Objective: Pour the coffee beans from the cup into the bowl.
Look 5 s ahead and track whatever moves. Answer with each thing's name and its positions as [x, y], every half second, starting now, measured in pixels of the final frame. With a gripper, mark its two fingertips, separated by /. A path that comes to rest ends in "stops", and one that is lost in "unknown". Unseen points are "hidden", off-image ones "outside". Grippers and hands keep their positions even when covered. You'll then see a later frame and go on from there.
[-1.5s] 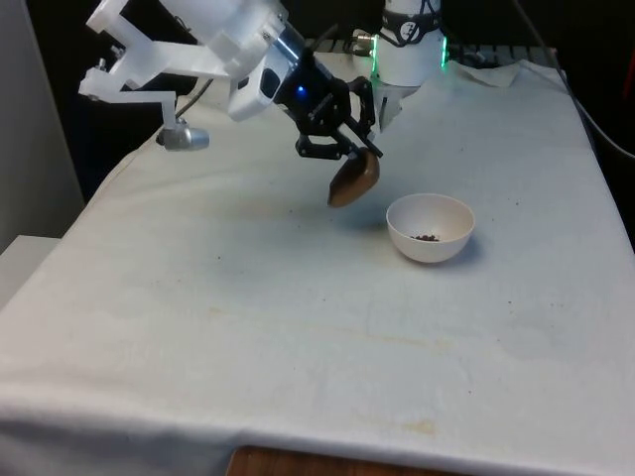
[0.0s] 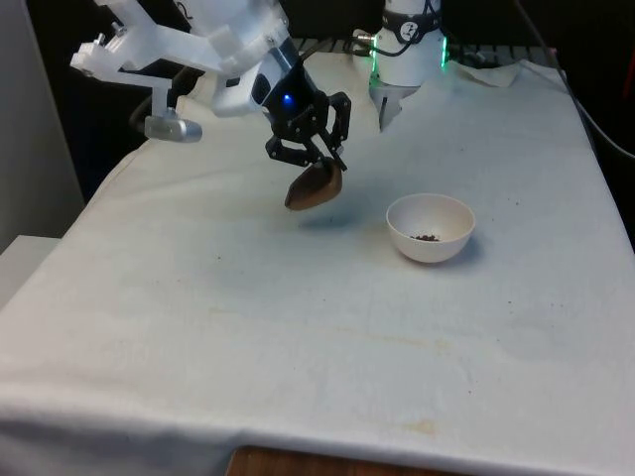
brown wooden cup: [315, 184] [301, 185] [289, 185] [277, 185] [272, 186] [271, 189] [272, 199] [274, 211] [275, 216] [272, 218] [272, 221]
black two-finger gripper: [330, 173]/[344, 169] [318, 175]/[333, 172] [307, 177]/[322, 174] [298, 179]/[312, 176] [294, 183]/[307, 178] [293, 187]/[306, 182] [294, 196]/[307, 192] [296, 207]/[309, 204] [297, 212]/[310, 209] [295, 214]/[308, 212] [294, 217]/[308, 215]

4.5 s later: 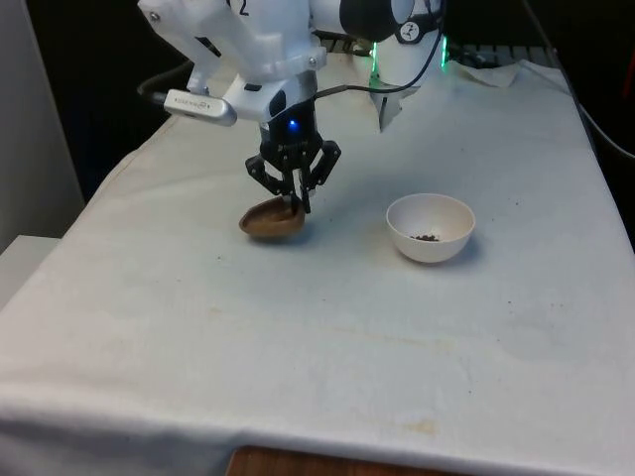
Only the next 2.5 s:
black two-finger gripper: [295, 214]/[308, 212] [294, 217]/[308, 215] [279, 211]/[321, 203] [267, 201]/[332, 188] [268, 181]/[335, 168] [269, 169]/[336, 156]

